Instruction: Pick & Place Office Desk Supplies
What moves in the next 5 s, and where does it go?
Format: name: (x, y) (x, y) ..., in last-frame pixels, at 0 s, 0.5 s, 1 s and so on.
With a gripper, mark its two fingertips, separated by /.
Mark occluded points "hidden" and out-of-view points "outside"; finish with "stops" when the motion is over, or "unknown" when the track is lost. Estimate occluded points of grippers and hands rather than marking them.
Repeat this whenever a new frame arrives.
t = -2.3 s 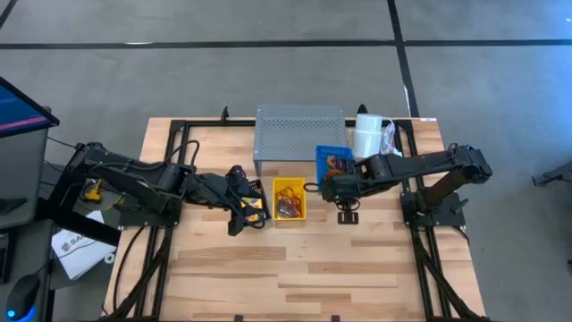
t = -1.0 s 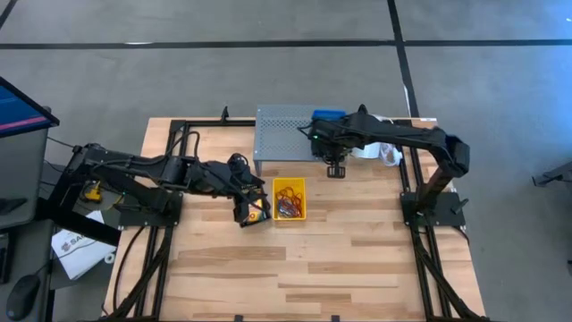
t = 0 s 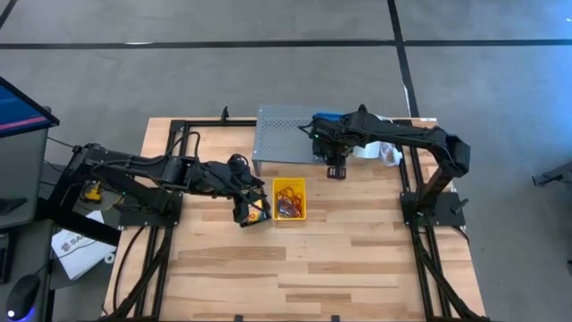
robot's left gripper: (264, 183)/(267, 195) (264, 183)/(267, 195) (264, 184)/(267, 195) (264, 184)/(267, 195) (264, 184)/(267, 195) (264, 185)/(266, 197) (236, 184)/(237, 194) (220, 183)/(220, 192) stops
robot's right gripper: (330, 162)/(330, 156) (326, 163)/(327, 152) (328, 166)/(330, 156) (326, 161)/(328, 151) (326, 167)/(328, 157) (309, 193)/(310, 181) (295, 210)/(295, 198) (285, 225)/(286, 216) (286, 222)/(288, 213) (288, 225)/(289, 214) (290, 225)/(291, 216)

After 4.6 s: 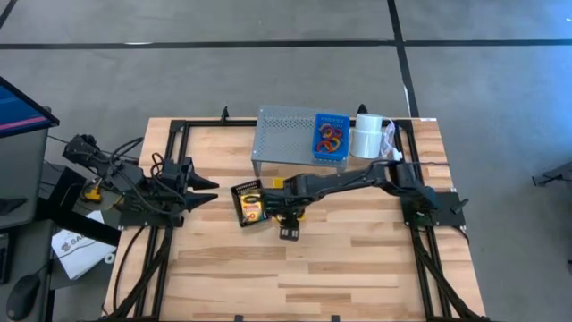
yellow basket with rubber bands: (289, 199) (289, 199) (289, 199) (290, 200) (291, 201) (292, 205) (293, 205) (290, 187) (288, 169) (288, 147) (292, 136)
robot's right gripper: (289, 225)/(290, 215) (289, 225)/(291, 216) (289, 225)/(290, 216) (293, 228)/(294, 220) (295, 223)/(295, 223) (298, 227)/(298, 227) (299, 230)/(299, 230) (298, 219)/(298, 219) (295, 196)/(295, 196) (292, 170)/(292, 170) (296, 156)/(296, 156)

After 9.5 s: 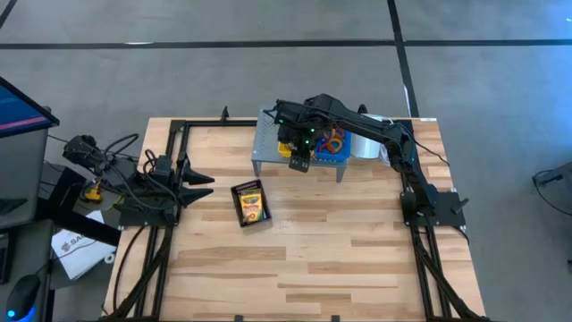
robot's left gripper: (216, 181)/(214, 190) (216, 181)/(214, 190) (216, 180)/(214, 190) (220, 188)/(219, 197) (253, 217)/(253, 226) (257, 219)/(258, 228) (257, 214)/(259, 228) (261, 219)/(263, 232) (262, 221)/(263, 228) (259, 225)/(259, 226) (259, 223)/(259, 224)
robot's right gripper: (297, 160)/(299, 152) (297, 160)/(300, 151) (296, 154)/(299, 146) (291, 139)/(296, 132) (333, 133)/(337, 126) (362, 163)/(364, 154) (377, 153)/(378, 144) (383, 150)/(384, 142) stops

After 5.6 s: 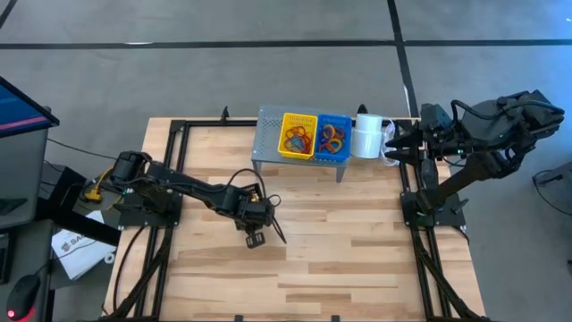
black basket with crayon box: (248, 205) (248, 206) (248, 208) (248, 204) (245, 203) (239, 205) (233, 207) (229, 203) (225, 196) (221, 187) (218, 170)
robot's left gripper: (258, 225)/(259, 226) (255, 223)/(256, 229) (257, 225)/(258, 232) (256, 226)/(256, 229) (255, 226)/(255, 227) (248, 226)/(248, 226) (241, 224)/(241, 224) (237, 218)/(237, 218) (231, 212)/(231, 212) (227, 202)/(227, 202) (223, 188)/(223, 188)

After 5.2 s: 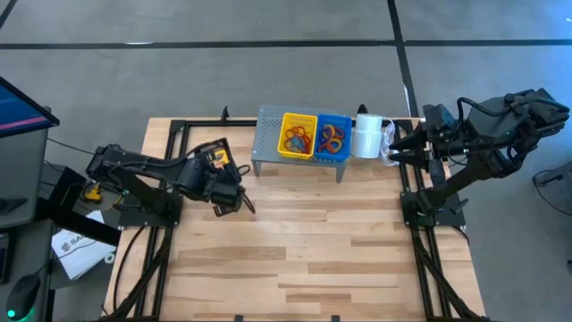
black basket with crayon box: (217, 162) (231, 148) (250, 137) (261, 134) (264, 135) stops
robot's left gripper: (224, 180)/(224, 180) (236, 164)/(236, 164) (252, 152)/(252, 152) (263, 151)/(263, 152) (265, 151)/(265, 151) (269, 154)/(269, 154) (269, 153)/(269, 155) (269, 152)/(269, 156) (269, 148)/(270, 159) (266, 144)/(268, 160) (229, 146)/(231, 161)
robot's right gripper: (388, 157)/(388, 149) (388, 157)/(388, 149) (387, 157)/(388, 149) (387, 157)/(388, 149) (387, 157)/(388, 149) (388, 158)/(388, 150) (388, 159)/(388, 151) (388, 159)/(388, 151) (388, 159)/(388, 152) (390, 158)/(390, 150) (435, 142)/(432, 135)

